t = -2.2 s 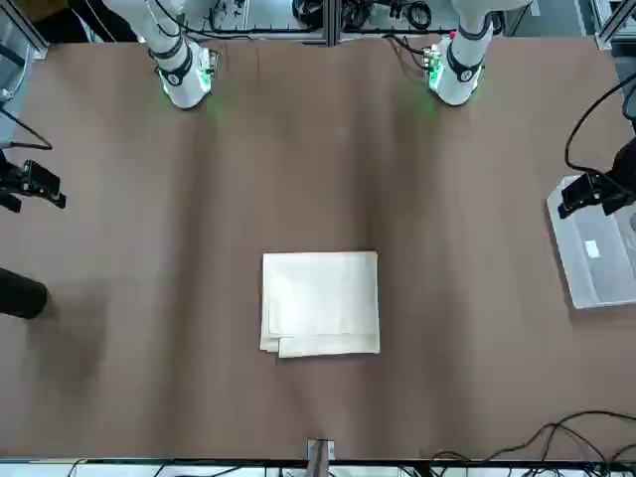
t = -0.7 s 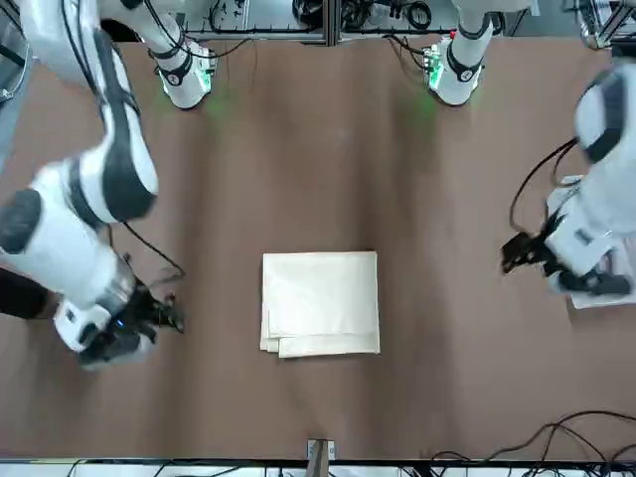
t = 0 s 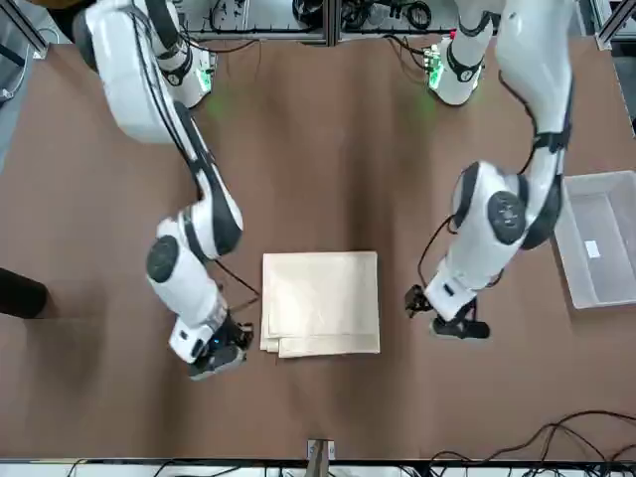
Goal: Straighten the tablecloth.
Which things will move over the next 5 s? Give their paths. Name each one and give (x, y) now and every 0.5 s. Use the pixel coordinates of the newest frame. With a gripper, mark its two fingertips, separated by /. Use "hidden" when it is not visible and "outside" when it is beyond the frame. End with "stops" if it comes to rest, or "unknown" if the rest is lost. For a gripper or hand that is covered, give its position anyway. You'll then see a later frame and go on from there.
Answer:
left gripper: (251, 340)/(240, 355) (266, 342)/(256, 358) (275, 341)/(268, 358) (278, 336)/(270, 353) (281, 332)/(273, 350) stops
right gripper: (409, 316)/(437, 322) (380, 318)/(401, 325) (361, 322)/(378, 328) (359, 326)/(373, 331) (359, 329)/(369, 332) (361, 329)/(366, 331) (361, 325)/(364, 327) (357, 309)/(360, 311) (349, 280)/(352, 282) (342, 255)/(345, 257) (333, 233)/(336, 235)

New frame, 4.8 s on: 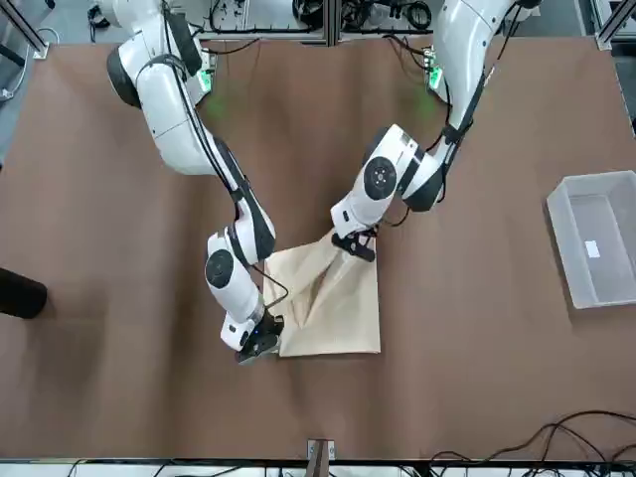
white tablecloth: (323, 297) (322, 285) (317, 262) stops
left gripper: (281, 332)/(274, 350) (281, 332)/(274, 350) (281, 332)/(274, 350) (281, 332)/(274, 350) (278, 335)/(271, 352) (267, 333)/(257, 348) (259, 312)/(244, 327) (267, 282)/(249, 296) (275, 251)/(254, 265) (271, 260)/(248, 273) (273, 271)/(255, 278)
right gripper: (337, 241)/(340, 242) (327, 220)/(330, 222) (319, 202)/(323, 204) (317, 196)/(323, 200) (332, 203)/(347, 213) (376, 228)/(401, 242) (429, 239)/(464, 248) (483, 215)/(523, 221) (537, 190)/(581, 194) (531, 177)/(575, 180) (535, 179)/(579, 180)

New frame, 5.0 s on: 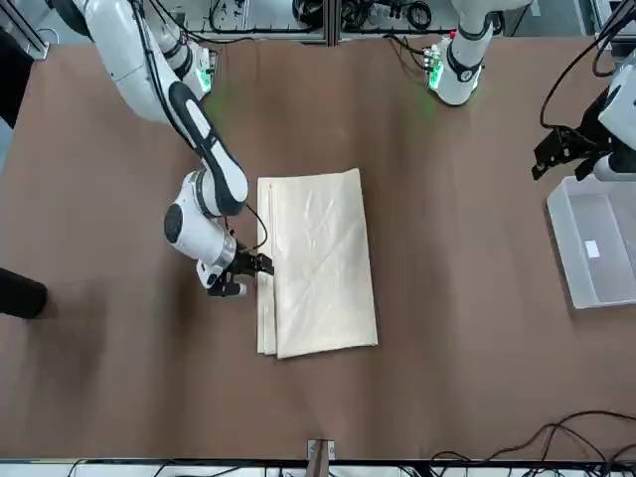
white tablecloth: (315, 263) (315, 263) (315, 263) (315, 263) (315, 264) (314, 265) (313, 267) (291, 277) (239, 277) (198, 261) (173, 261)
left gripper: (273, 271)/(255, 278) (269, 274)/(253, 279) (267, 274)/(253, 280) (270, 274)/(257, 279) (273, 274)/(262, 278) (275, 274)/(268, 278) (277, 273)/(274, 277) (255, 280)/(254, 284) (203, 271)/(201, 275) (163, 256)/(162, 260) (137, 252)/(135, 256)
right gripper: (535, 179)/(579, 180) (535, 179)/(579, 180) (535, 179)/(579, 180) (535, 179)/(579, 180) (534, 179)/(579, 180) (534, 180)/(578, 181) (533, 181)/(577, 182) (531, 181)/(574, 183) (531, 192)/(575, 194) (533, 197)/(575, 198) (541, 199)/(584, 199)

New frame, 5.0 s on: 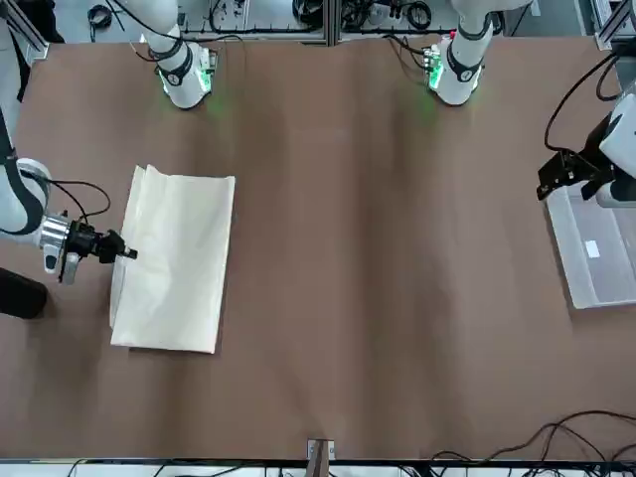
left gripper: (137, 252)/(135, 256) (128, 253)/(127, 257) (122, 250)/(108, 265) (119, 249)/(108, 270) (126, 254)/(116, 271) (129, 256)/(121, 269) (130, 256)/(123, 266) (131, 258)/(125, 263) (131, 259)/(129, 263) (138, 253)/(137, 257) (156, 248)/(155, 252)
right gripper: (541, 199)/(584, 199) (540, 200)/(584, 200) (539, 208)/(584, 208) (540, 212)/(586, 213) stops

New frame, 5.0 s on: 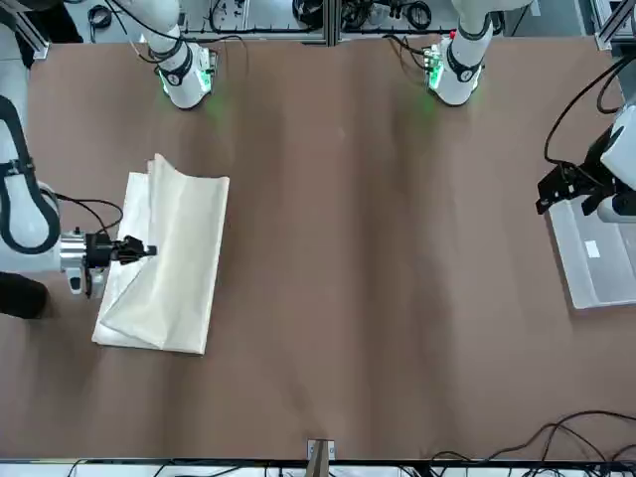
white tablecloth: (163, 260) (164, 262) (169, 263) (194, 261) (241, 260) (269, 259) stops
left gripper: (156, 248)/(155, 252) (195, 248)/(194, 252) (233, 246)/(232, 251) (276, 238)/(275, 242) (326, 223)/(325, 227) (355, 219)/(353, 224) (345, 235)/(325, 240) (291, 246)/(270, 256) (216, 241)/(186, 254) (137, 226)/(99, 234) (59, 205)/(15, 207)

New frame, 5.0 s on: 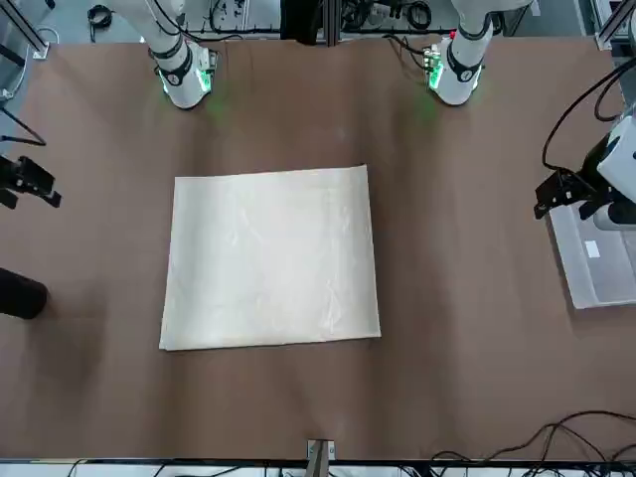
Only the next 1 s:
left gripper: (59, 205)/(15, 207) (48, 203)/(2, 204) (47, 203)/(0, 201)

